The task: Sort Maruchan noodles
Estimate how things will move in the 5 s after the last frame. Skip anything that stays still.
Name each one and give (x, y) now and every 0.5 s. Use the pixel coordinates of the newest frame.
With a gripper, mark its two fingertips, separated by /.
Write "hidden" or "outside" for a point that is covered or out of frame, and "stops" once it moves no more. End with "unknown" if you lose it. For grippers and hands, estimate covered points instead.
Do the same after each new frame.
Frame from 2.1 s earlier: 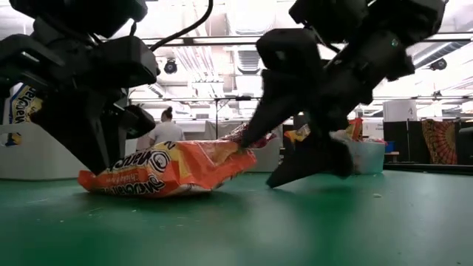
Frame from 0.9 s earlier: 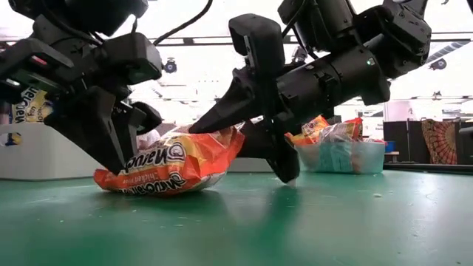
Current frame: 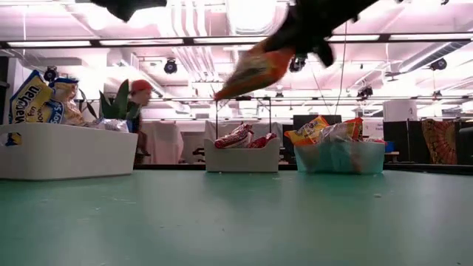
orange Maruchan noodle packet: (255, 71) (289, 90) (323, 109) (351, 123) (349, 120) (345, 120) (347, 122) (348, 124) (346, 128) stops
robot's left gripper: (165, 6)/(162, 2) outside outside (187, 6)/(186, 5) (188, 6)/(187, 5) (188, 7)/(187, 6) (187, 7)/(187, 6) (187, 7)/(187, 6) (187, 7)/(187, 6) (184, 10)/(183, 9) (153, 14)/(152, 12)
robot's right gripper: (260, 53)/(261, 55) (333, 72)/(334, 72) (350, 111)/(351, 110) (354, 130)/(355, 130) (345, 123)/(350, 121) (338, 105)/(345, 103) (349, 130)/(356, 128) (338, 105)/(352, 104) (337, 128)/(343, 125) (329, 120)/(332, 119) (333, 97)/(336, 96)

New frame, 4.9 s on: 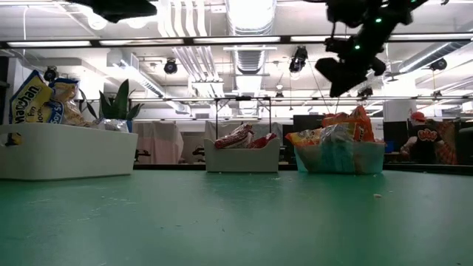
robot's left gripper: (161, 13)/(159, 11) (128, 20)/(126, 16) (113, 23)/(111, 20) (118, 45)/(116, 42) (121, 74)/(122, 72) stops
robot's right gripper: (330, 97)/(333, 96) (335, 86)/(335, 87) (351, 89)/(351, 90) (358, 74)/(358, 75) stops

